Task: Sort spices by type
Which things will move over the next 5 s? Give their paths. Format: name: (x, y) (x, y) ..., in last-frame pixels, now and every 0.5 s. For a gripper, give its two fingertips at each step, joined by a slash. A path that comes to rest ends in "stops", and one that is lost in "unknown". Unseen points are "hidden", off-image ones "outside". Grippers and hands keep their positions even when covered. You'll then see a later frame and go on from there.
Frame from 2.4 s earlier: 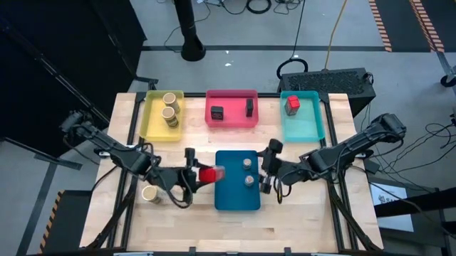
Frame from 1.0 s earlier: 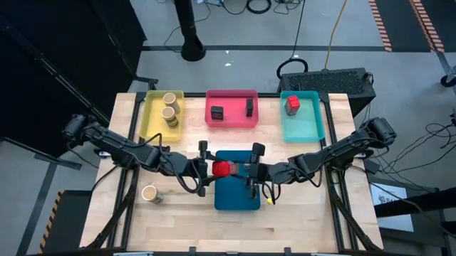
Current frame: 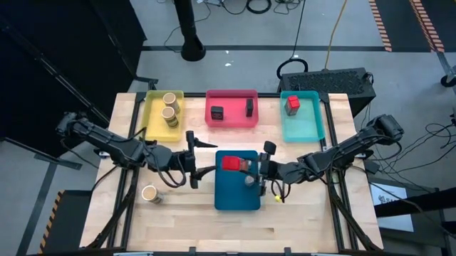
red-capped spice jar: (234, 164) (240, 167) (246, 170) (247, 170) (247, 170) (246, 170) (245, 170) (246, 168) (239, 163) (228, 161) (228, 162)
robot's left gripper: (218, 147)/(219, 166) (219, 155)/(219, 175) (228, 160)/(228, 180) (241, 158)/(240, 178) (243, 162)/(241, 179) (242, 163)/(241, 177) (245, 161)/(243, 178) (245, 162)/(244, 174) (237, 157)/(237, 168) (225, 155)/(225, 166) (226, 158)/(225, 169)
robot's right gripper: (241, 168)/(243, 160) (251, 174)/(253, 165) (252, 174)/(254, 165) (252, 174)/(253, 165) (252, 174)/(253, 164) (251, 173)/(253, 164) (251, 174)/(252, 165) (250, 173)/(253, 161) (256, 166)/(262, 153) (249, 169)/(254, 154) (235, 173)/(239, 155)

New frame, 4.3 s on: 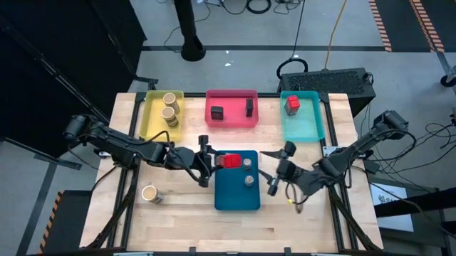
red-capped spice jar: (229, 161) (228, 162) (227, 163) (227, 164) (238, 155) hidden hidden (296, 118) (296, 121) stops
robot's left gripper: (226, 155)/(225, 166) (226, 156)/(225, 167) (226, 158)/(225, 169) (227, 158)/(226, 170) (227, 152)/(227, 167) (220, 135)/(226, 151) (216, 128)/(224, 142) stops
robot's right gripper: (255, 166)/(261, 152) (239, 175)/(243, 159) (233, 174)/(236, 156) (231, 167)/(233, 155) (232, 165)/(233, 154) (260, 146)/(265, 138) (288, 125)/(297, 120) (297, 115)/(306, 113) (295, 120)/(303, 119) stops

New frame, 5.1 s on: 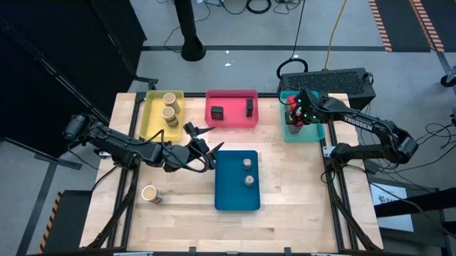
robot's left gripper: (216, 127)/(224, 142) (216, 127)/(224, 142) (216, 127)/(224, 142) (216, 127)/(224, 142) (216, 127)/(224, 142) (216, 127)/(224, 142) (216, 127)/(224, 142) (217, 129)/(225, 144) (219, 130)/(226, 145) (219, 140)/(226, 156) (203, 157)/(210, 175)
robot's right gripper: (291, 120)/(303, 119) (292, 115)/(303, 114) (308, 120)/(311, 120) (303, 123)/(303, 123) (305, 107)/(305, 107) (301, 106)/(301, 106) (305, 108)/(305, 108) (277, 106)/(277, 106) (250, 144)/(250, 144) (243, 164)/(243, 164) (247, 156)/(247, 156)

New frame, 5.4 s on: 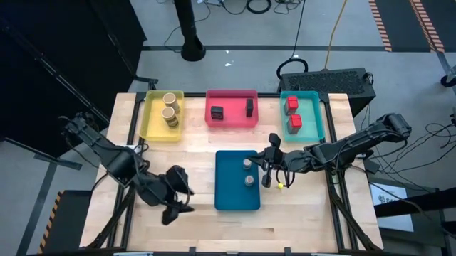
tan-lidded spice jar: hidden hidden hidden (152, 195) (152, 195) (152, 195) (152, 195) (152, 195) (152, 195) (156, 191) (172, 175)
robot's left gripper: (195, 193)/(196, 208) (154, 186)/(159, 199) (149, 183)/(150, 197) (150, 181)/(153, 194) (152, 182)/(153, 198) (153, 177)/(158, 196) (147, 181)/(150, 200) (149, 183)/(152, 202) (154, 186)/(156, 205) (153, 190)/(154, 204) (171, 178)/(176, 190)

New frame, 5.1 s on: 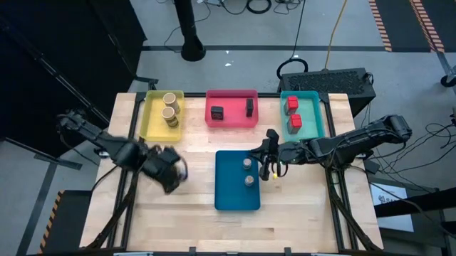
tan-lidded spice jar: (175, 171) hidden hidden (170, 125) stops
robot's left gripper: (173, 167)/(179, 179) (160, 123)/(169, 132) (161, 118)/(170, 126) (164, 122)/(173, 130) (164, 123)/(173, 130) (166, 123)/(174, 131) (162, 123)/(172, 132) (158, 113)/(169, 122) (147, 99)/(159, 109) (157, 106)/(157, 107) (162, 110)/(162, 110)
robot's right gripper: (246, 153)/(246, 153) (250, 142)/(250, 142) stops

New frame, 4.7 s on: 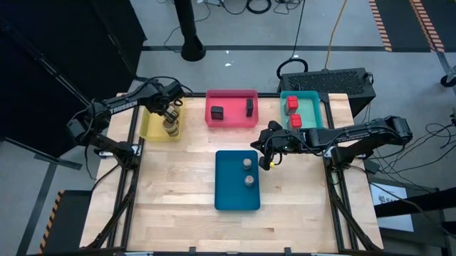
robot's left gripper: (159, 108)/(159, 108) (163, 111)/(163, 111) (160, 102)/(160, 102) (160, 98)/(160, 98) (164, 99)/(164, 99) (160, 95)/(160, 95) (193, 122)/(193, 122) (160, 118)/(160, 118) (160, 125)/(160, 125) (169, 132)/(169, 132) (177, 138)/(177, 138)
robot's right gripper: (251, 145)/(251, 145) (251, 145)/(251, 145) (251, 145)/(251, 145) (251, 145)/(251, 145) (251, 145)/(251, 145) (251, 145)/(251, 145) (243, 149)/(243, 149) (265, 137)/(265, 137) (285, 135)/(285, 135) (292, 137)/(292, 137) (291, 143)/(291, 143)

